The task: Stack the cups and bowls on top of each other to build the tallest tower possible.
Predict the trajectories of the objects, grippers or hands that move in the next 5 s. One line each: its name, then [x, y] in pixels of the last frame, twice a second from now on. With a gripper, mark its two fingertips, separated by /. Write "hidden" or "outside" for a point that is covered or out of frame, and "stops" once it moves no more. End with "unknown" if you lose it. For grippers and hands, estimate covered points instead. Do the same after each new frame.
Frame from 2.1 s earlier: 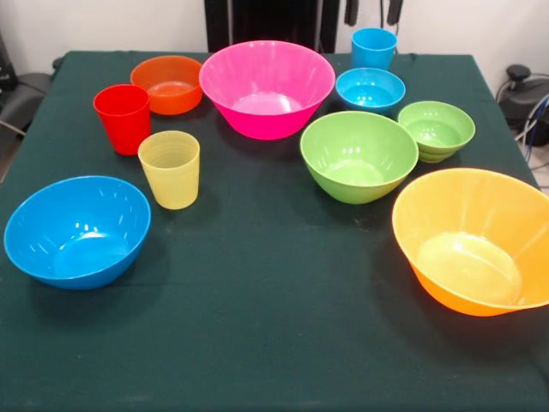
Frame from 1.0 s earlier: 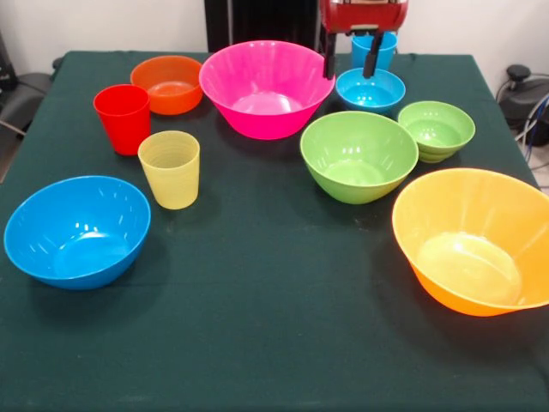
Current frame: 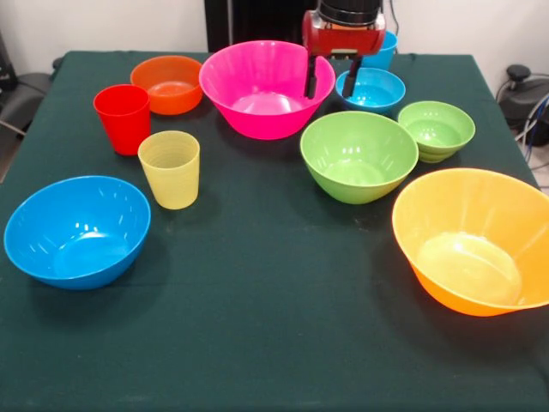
large pink bowl: [267, 88] [267, 88] [266, 88] [263, 88] [258, 87] [251, 85] [235, 80] [236, 83] [254, 84] [284, 86] [292, 93]
large green bowl: [359, 156] [359, 156] [359, 156] [359, 156] [359, 156] [359, 156] [359, 156] [359, 156] [364, 159] [374, 165] [374, 165]
gripper: [344, 97]/[317, 97] [338, 102]/[312, 102] [335, 110]/[309, 111] [323, 110]/[297, 109] [318, 110]/[291, 107] [310, 110]/[288, 107] [293, 105]/[291, 105] [295, 95]/[295, 95] [322, 87]/[322, 87] [351, 92]/[351, 92] [358, 99]/[358, 99]

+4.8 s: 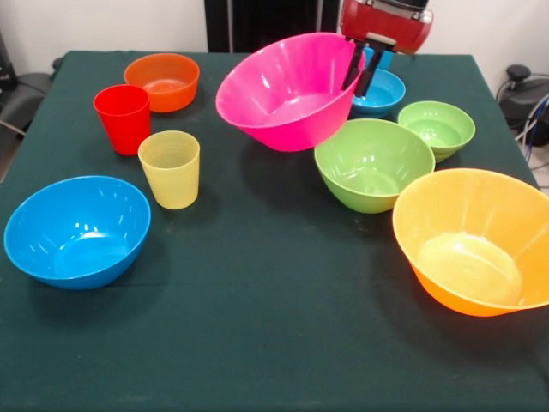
large pink bowl: [291, 91] [293, 95] [299, 91] [307, 96] [314, 100] [353, 102] [384, 116] [384, 128] [383, 133] [377, 135] [358, 142]
large green bowl: [374, 165] [374, 165] [374, 165] [376, 164] [380, 164] [380, 164] [377, 161] [377, 163] [376, 164] [371, 166] [353, 173]
gripper: [357, 95]/[357, 95] [361, 97]/[361, 97] [366, 96]/[366, 96] [377, 103]/[377, 103] [386, 105]/[386, 105] [427, 105]/[427, 105] [463, 109]/[463, 109] [457, 140]/[457, 140] [456, 143]/[456, 143] [455, 148]/[455, 148] [429, 158]/[429, 158]

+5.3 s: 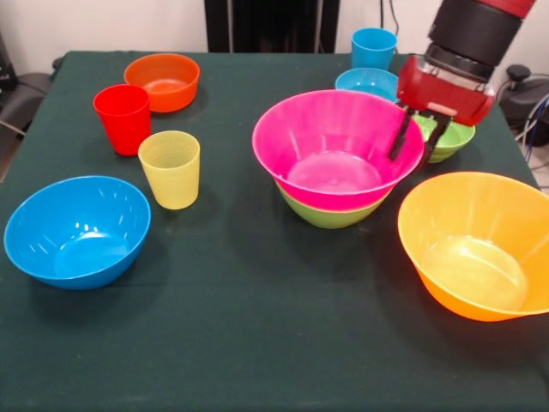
large pink bowl: [338, 149] [333, 148] [333, 148] [328, 151] [326, 154] [322, 156] [317, 159] [299, 167] [281, 179] [269, 192] [269, 203]
large green bowl: [334, 179] [329, 179] [329, 179] [327, 180] [325, 184] [319, 186] [314, 188] [297, 196] [280, 208] [268, 221] [269, 231]
gripper: [412, 164]/[410, 163] [402, 178]/[372, 168] [408, 181]/[378, 172] [393, 176]/[393, 176] [394, 179]/[394, 179] [388, 178]/[388, 178] [384, 180]/[384, 180] [371, 184]/[371, 184] [348, 195]/[348, 195] [338, 206]/[338, 206] [339, 214]/[339, 214]

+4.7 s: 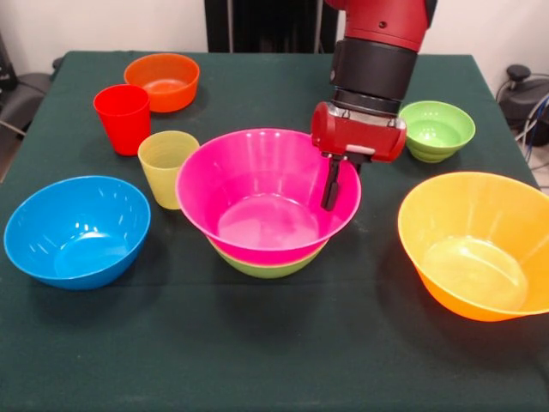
large pink bowl: [269, 196] [269, 208] [278, 221] [285, 229] [290, 232] [292, 232] [293, 232] [303, 228] [320, 216] [323, 199] [317, 184]
large green bowl: [268, 224] [269, 235] [278, 249] [286, 256] [291, 260] [292, 261] [293, 261] [296, 258] [307, 251] [310, 240] [306, 226]
large light orange bowl: [488, 245] [488, 245] [488, 245] [488, 245] [488, 245] [488, 245] [488, 245] [494, 245] [501, 246] stops
gripper: [338, 209]/[338, 209] [342, 219]/[342, 219] [352, 230]/[352, 230] [362, 236]/[362, 236] [367, 237]/[367, 237] [366, 239]/[366, 239] [366, 239]/[366, 239] [382, 241]/[354, 237] [394, 244]/[363, 241] [389, 237]/[358, 234] [384, 229]/[354, 226]

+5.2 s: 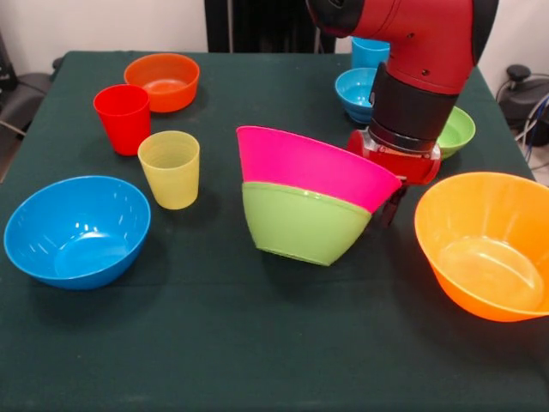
large pink bowl: [315, 179] [302, 175] [269, 188] [255, 215] [262, 220] [272, 218] [277, 214] [281, 222] stops
large green bowl: [305, 221] [294, 217] [270, 225] [266, 249] [272, 253] [281, 250] [284, 246] [283, 251] [281, 252] stops
gripper: [383, 225]/[353, 222] [377, 215]/[346, 212] [338, 197]/[337, 197] [332, 209]/[332, 209] [336, 214]/[336, 214] [339, 200]/[339, 200] [348, 203]/[348, 203] [354, 219]/[354, 219] [365, 226]/[333, 222] [363, 228]/[331, 225] [362, 219]/[330, 215]

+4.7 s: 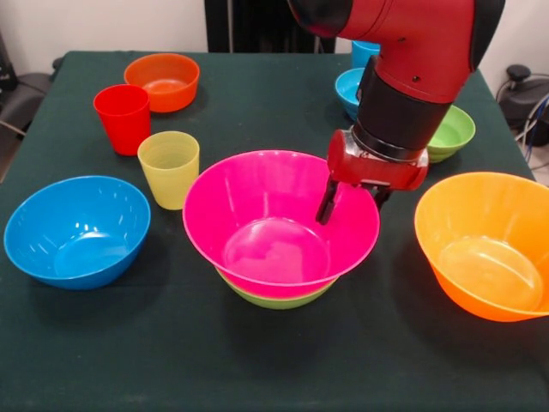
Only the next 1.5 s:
large pink bowl: [280, 223] [280, 223] [290, 209] [298, 196]
large green bowl: [278, 252] [278, 252] [287, 240] [295, 228]
gripper: [363, 226]/[331, 222] [360, 205]/[329, 201] [356, 172]/[324, 168] [362, 154]/[331, 152]

